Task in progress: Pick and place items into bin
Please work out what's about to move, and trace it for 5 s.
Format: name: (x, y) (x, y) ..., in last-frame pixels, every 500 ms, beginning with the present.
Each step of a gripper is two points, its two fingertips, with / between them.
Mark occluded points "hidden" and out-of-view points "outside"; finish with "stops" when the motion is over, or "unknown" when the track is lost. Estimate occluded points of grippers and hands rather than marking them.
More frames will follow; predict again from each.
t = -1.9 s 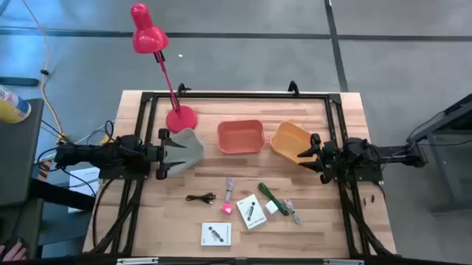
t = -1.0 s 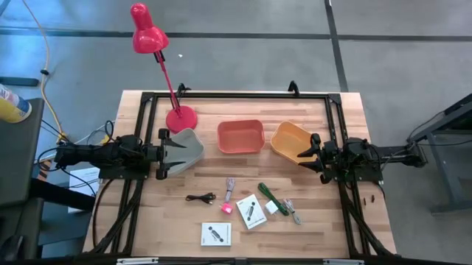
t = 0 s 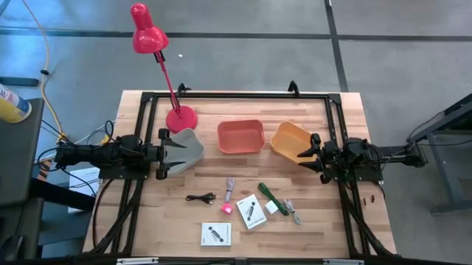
robot's left gripper: (187, 149)/(185, 163) (186, 148)/(184, 161) (178, 138)/(176, 151) (178, 141)/(175, 154) (180, 140)/(177, 152) (184, 150)/(178, 160) (202, 170)/(195, 182) (203, 191)/(197, 202) (199, 191)/(195, 203) stops
robot's right gripper: (298, 163)/(297, 157) (298, 163)/(297, 157) (301, 155)/(298, 151) (303, 140)/(301, 138) (303, 136)/(301, 134) (306, 135)/(304, 132) (294, 135)/(293, 131) (283, 135)/(283, 128) (281, 137)/(281, 130) stops

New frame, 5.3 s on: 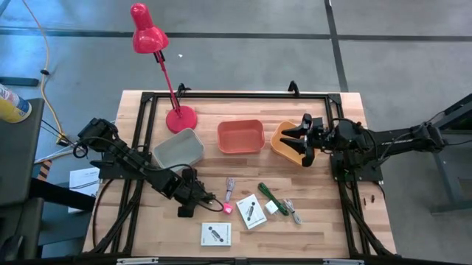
black coiled cable: (201, 198) (201, 198) (201, 198) (201, 198) (201, 198) (201, 197) (202, 193) (196, 174) (177, 151) hidden hidden
robot's left gripper: (198, 190)/(197, 202) (198, 192)/(198, 200) (198, 194)/(198, 199) (200, 195)/(199, 200) (201, 194)/(200, 199) (201, 196)/(201, 197) (204, 196)/(204, 197) (197, 173)/(197, 174) (176, 148)/(176, 150) (174, 141)/(175, 146) (202, 155)/(200, 162)

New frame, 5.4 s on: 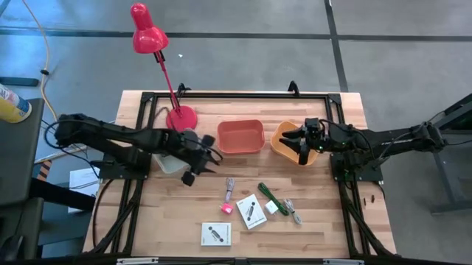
robot's left gripper: (220, 168)/(217, 174) (226, 184)/(226, 189) (231, 192)/(232, 193) (232, 198)/(234, 200) (230, 194)/(238, 201) (226, 189)/(234, 195) (228, 189)/(236, 194) (225, 186)/(232, 191) (226, 186)/(233, 191) (224, 188)/(230, 193) (222, 190)/(225, 193)
robot's right gripper: (279, 140)/(280, 135) (280, 148)/(281, 143) (284, 163)/(284, 156) (287, 167)/(286, 160) (295, 176)/(292, 168) stops

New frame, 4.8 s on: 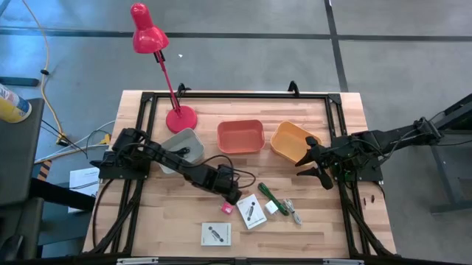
robot's left gripper: (223, 189)/(228, 193) (225, 191)/(226, 195) (225, 193)/(225, 196) (226, 192)/(226, 196) (230, 185)/(230, 189) (223, 170)/(224, 174) (219, 158)/(219, 162) (210, 143)/(210, 145) (179, 139)/(180, 142) (175, 146)/(176, 148) (177, 147)/(177, 151)
robot's right gripper: (297, 174)/(294, 167) (297, 174)/(294, 167) (297, 174)/(295, 167) (296, 172)/(294, 165) (296, 172)/(294, 165) (295, 169)/(294, 162) (293, 161)/(293, 155) (292, 157)/(293, 151) (292, 155)/(293, 149) (291, 151)/(293, 145) (289, 149)/(292, 143)

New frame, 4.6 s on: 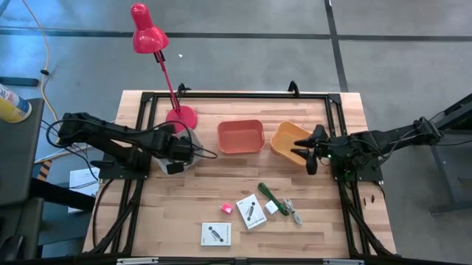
robot's left gripper: (177, 147)/(178, 149) (176, 145)/(177, 151) (183, 146)/(183, 155) (205, 148)/(204, 154) (206, 149)/(205, 155) (212, 148)/(210, 155) (214, 147)/(212, 154) stops
robot's right gripper: (291, 149)/(293, 144) (289, 149)/(291, 143) (289, 157)/(290, 152) (296, 178)/(296, 173) (295, 206)/(297, 201) (294, 217)/(297, 212) (293, 213)/(297, 209) (292, 209)/(295, 205) (291, 210)/(294, 205) (291, 211)/(295, 205) (294, 206)/(295, 204)

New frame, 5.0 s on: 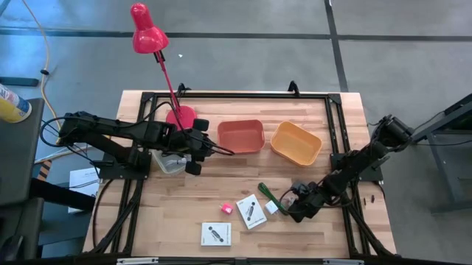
grey coiled cable: (292, 211) (291, 209) (287, 199) (264, 189) (241, 178) (234, 180) (232, 184) (229, 188) stops
robot's left gripper: (216, 145)/(215, 152) (216, 145)/(215, 152) (216, 145)/(215, 152) (203, 157)/(201, 164) (196, 168)/(194, 174) (196, 165)/(195, 171) (203, 165)/(203, 172) (219, 160)/(218, 167) (224, 170)/(223, 177) (227, 172)/(226, 178) (228, 180)/(225, 186)
robot's right gripper: (294, 206)/(295, 204) (291, 203)/(293, 201) (285, 194)/(286, 193) (261, 176)/(261, 175) (239, 176)/(239, 174) (233, 184)/(233, 182) (230, 187)/(231, 180) (242, 185)/(241, 176) (259, 174)/(258, 164) (263, 172)/(262, 162) (264, 165)/(264, 155)

